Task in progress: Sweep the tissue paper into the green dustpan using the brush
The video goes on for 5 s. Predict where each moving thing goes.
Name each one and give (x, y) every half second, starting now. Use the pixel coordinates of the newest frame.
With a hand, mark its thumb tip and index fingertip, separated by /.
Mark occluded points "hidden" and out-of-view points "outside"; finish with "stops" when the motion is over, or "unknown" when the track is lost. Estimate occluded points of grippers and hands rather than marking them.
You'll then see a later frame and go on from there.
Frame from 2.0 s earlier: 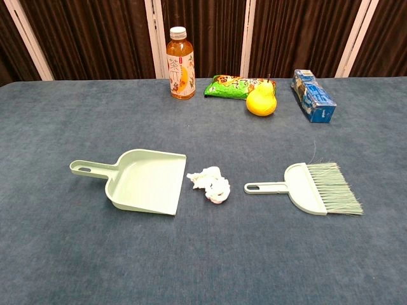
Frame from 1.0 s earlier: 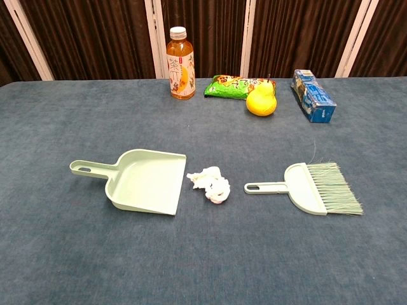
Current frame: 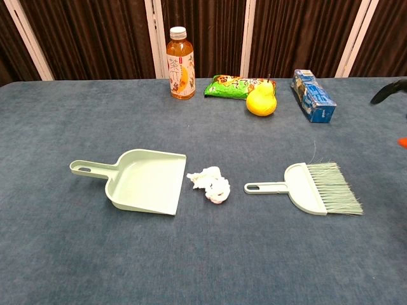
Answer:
green hand brush: (313, 189) (313, 189) (313, 189) (313, 189) (313, 189) (313, 189) (314, 188) (308, 184) (299, 176) (289, 160) (284, 149)
right robot hand: (399, 141)/(373, 102) (318, 174)/(304, 156) (287, 184)/(277, 166) (281, 193)/(272, 176) (276, 197)/(267, 180) (268, 196)/(261, 179) (272, 197)/(266, 182) (266, 187)/(261, 174) (262, 168)/(257, 156) (265, 141)/(260, 131) (271, 121)/(266, 114)

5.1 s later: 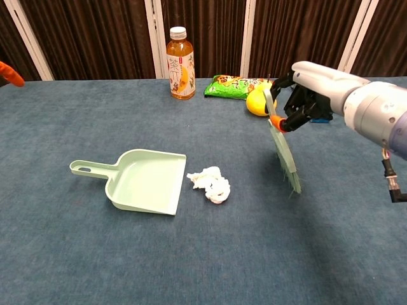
green dustpan: (140, 180) (140, 180) (140, 180) (146, 182) (153, 186) (154, 189) (160, 192) (166, 194) (168, 195) (169, 198) (169, 199)
green hand brush: (284, 147) (283, 147) (283, 147) (283, 148) (284, 150) (285, 150) (259, 153) (224, 152) (229, 140) (260, 164) (237, 176)
crumpled white tissue: (211, 184) (211, 184) (211, 184) (214, 185) (217, 185) (216, 185) (215, 185) (210, 188) (199, 202) (203, 205) (204, 205)
left robot hand: (0, 137)/(22, 84) (25, 165)/(53, 135) (62, 176)/(80, 156) (87, 181)/(101, 164) (96, 186)/(107, 170) (95, 188)/(106, 172) (100, 190)/(111, 174) (106, 192)/(117, 177) (108, 194)/(118, 179) (109, 197)/(119, 182) (109, 199)/(119, 184)
right robot hand: (272, 118)/(267, 111) (276, 119)/(270, 112) (277, 120)/(271, 113) (276, 122)/(270, 115) (275, 123)/(268, 116) (276, 124)/(269, 117) (251, 124)/(246, 117) (219, 116)/(213, 110) (227, 102)/(221, 96) (258, 132)/(252, 125) (236, 140)/(230, 133)

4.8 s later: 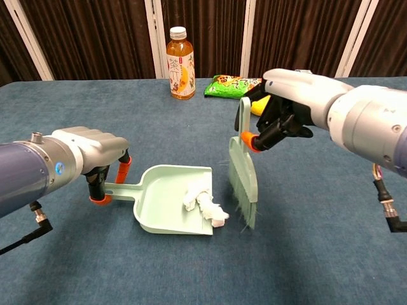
green dustpan: (168, 199) (169, 199) (175, 201) stops
green hand brush: (243, 171) (228, 184) (191, 176) (196, 152) (238, 148) (253, 141) (291, 125) (353, 106) (354, 133) (343, 157) (343, 158)
crumpled white tissue: (204, 205) (205, 205) (177, 209) (169, 209) (170, 209) stops
left robot hand: (108, 199)/(118, 184) (110, 199)/(120, 184) (115, 199)/(126, 184) (115, 200)/(126, 184) (114, 201)/(125, 185) (113, 202)/(139, 157) (104, 174)/(132, 119) (59, 142)/(88, 82) (29, 142)/(60, 70) (8, 147)/(32, 67) (0, 147)/(10, 67)
right robot hand: (244, 135)/(237, 128) (223, 146)/(218, 139) (188, 131)/(183, 126) (190, 107)/(186, 102) (233, 110)/(228, 104) (250, 104)/(245, 98) (291, 91)/(286, 85) (356, 78)/(352, 71) (376, 105)/(363, 74) (383, 127)/(361, 75) (385, 126)/(362, 71)

